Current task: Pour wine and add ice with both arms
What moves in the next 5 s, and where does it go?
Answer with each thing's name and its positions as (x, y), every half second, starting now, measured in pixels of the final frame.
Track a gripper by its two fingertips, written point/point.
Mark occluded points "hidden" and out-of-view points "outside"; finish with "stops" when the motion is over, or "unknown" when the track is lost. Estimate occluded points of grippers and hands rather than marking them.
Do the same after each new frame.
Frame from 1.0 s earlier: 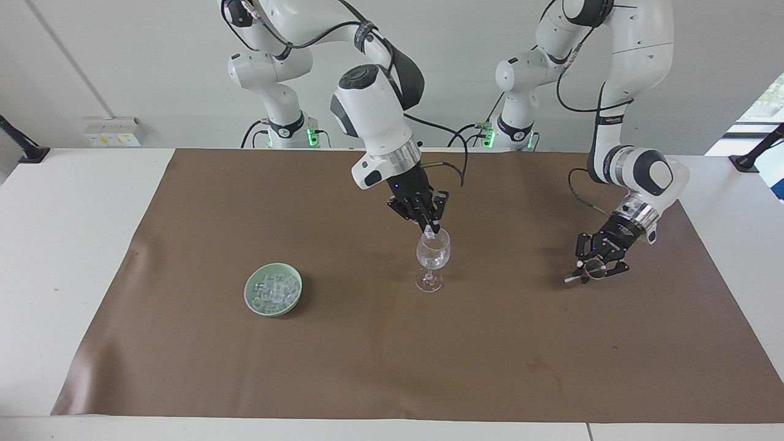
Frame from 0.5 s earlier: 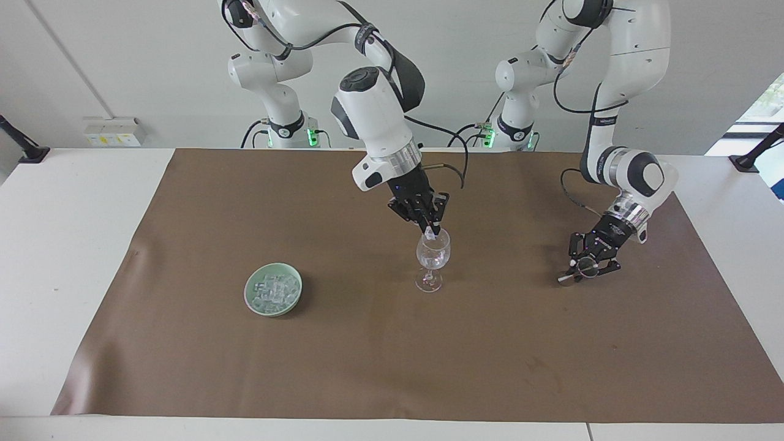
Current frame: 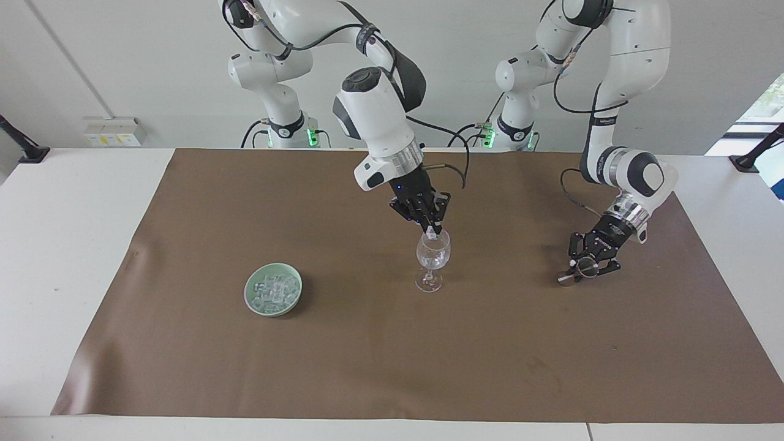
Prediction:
clear ice cube: (431, 233) (431, 235) (432, 249) (432, 258) stops
robot's left gripper: (577, 282)/(570, 277) (576, 282)/(569, 277) (580, 284)/(566, 274) (587, 286)/(563, 268) (589, 285)/(560, 262) (599, 277)/(571, 254) (621, 258)/(597, 234) (651, 246)/(633, 223) (645, 235)/(646, 214) (637, 216)/(656, 203) (603, 198)/(637, 194)
robot's right gripper: (429, 232)/(438, 232) (429, 233)/(438, 233) (427, 233)/(439, 233) (425, 232)/(438, 233) (391, 213)/(406, 215) (317, 191)/(335, 191) (246, 166)/(285, 165) (189, 160)/(231, 160) (154, 142)/(195, 143) (162, 145)/(204, 144) (151, 141)/(193, 142)

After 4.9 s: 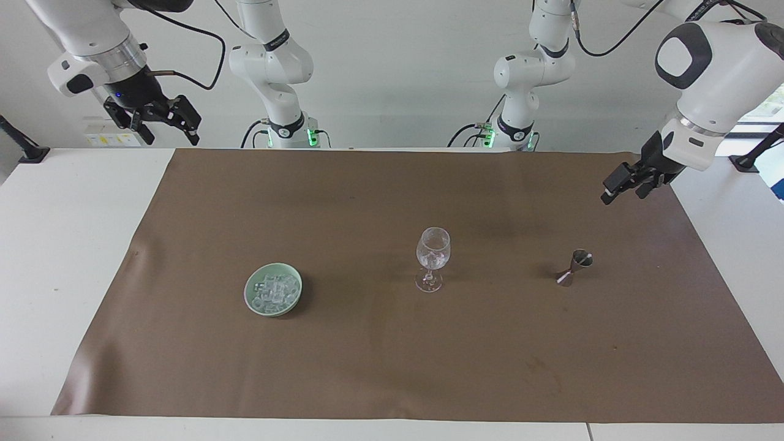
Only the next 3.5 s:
robot's left gripper: (607, 201)/(639, 195) (580, 175)/(620, 174) (570, 155)/(611, 155) (576, 157)/(617, 156) stops

